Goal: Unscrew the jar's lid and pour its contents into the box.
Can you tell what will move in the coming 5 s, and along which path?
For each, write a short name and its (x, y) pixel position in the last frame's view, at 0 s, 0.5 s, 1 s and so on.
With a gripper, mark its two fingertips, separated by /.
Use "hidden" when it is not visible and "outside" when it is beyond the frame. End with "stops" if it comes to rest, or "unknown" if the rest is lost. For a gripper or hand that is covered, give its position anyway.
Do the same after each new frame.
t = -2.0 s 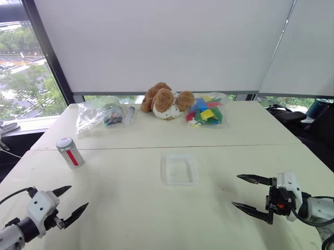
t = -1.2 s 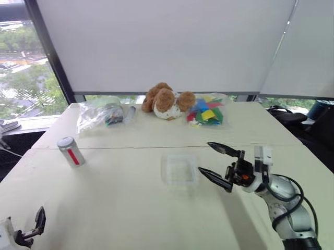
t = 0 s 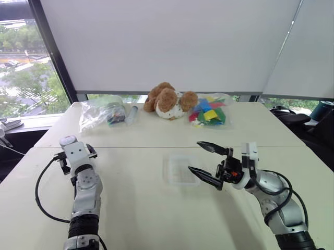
silver jar with red stripe: (74, 152) (76, 151) (86, 134) (149, 172) (161, 175) (168, 180) (171, 186) (168, 184) (169, 176) stops
round silver lid with red mark: (68, 141) (69, 140) (76, 125) (148, 156) (161, 159) (169, 164) (172, 169) (168, 168) (169, 161) stops
left gripper: (63, 148)/(87, 144) (67, 146)/(83, 144) (77, 133)/(94, 130) (154, 164)/(157, 178) (166, 166)/(168, 182) (172, 170)/(175, 188) (176, 175)/(178, 196) (173, 173)/(176, 193) (173, 166)/(177, 183) stops
right gripper: (196, 143)/(188, 167) (198, 142)/(189, 165) (202, 146)/(192, 169) (172, 141)/(163, 166) (163, 148)/(154, 172) (161, 155)/(159, 177) (163, 159)/(168, 183) (165, 150)/(170, 180) (157, 144)/(153, 171) (160, 144)/(155, 169) (172, 145)/(168, 171)

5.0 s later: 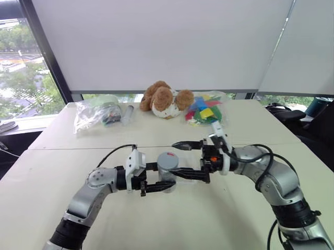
right gripper: (172, 145)/(168, 171) (171, 146)/(170, 173) (157, 142)/(151, 166) (178, 144)/(176, 167) (173, 141)/(173, 166) (153, 141)/(149, 165) (158, 152)/(155, 176) (159, 149)/(154, 172) (167, 154)/(165, 176) (162, 149)/(161, 174) (159, 154)/(158, 172)

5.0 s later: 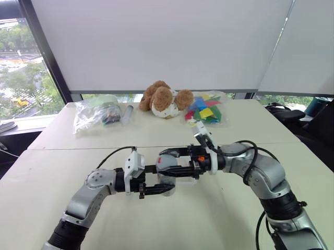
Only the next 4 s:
silver jar with red stripe: (167, 179) (157, 177) (153, 154) (161, 141) (168, 135) (169, 133) (146, 131) (83, 155) (74, 165)
round silver lid with red mark: (166, 163) (211, 143) (242, 173) (245, 179) (245, 179) (244, 178) (244, 178) hidden hidden
left gripper: (172, 169)/(175, 186) (162, 169)/(165, 186) (159, 148)/(161, 161) (163, 139)/(166, 142) (167, 136)/(172, 126) (170, 135)/(173, 125) (149, 133)/(147, 122) (78, 155)/(92, 151) (67, 163)/(84, 161)
right gripper: (159, 154)/(158, 172) (204, 136)/(201, 144) (242, 164)/(233, 174) (242, 167)/(230, 181) (233, 165)/(221, 185) (229, 162)/(217, 181) (221, 158)/(210, 179) (204, 159)/(198, 186) (200, 159)/(195, 186)

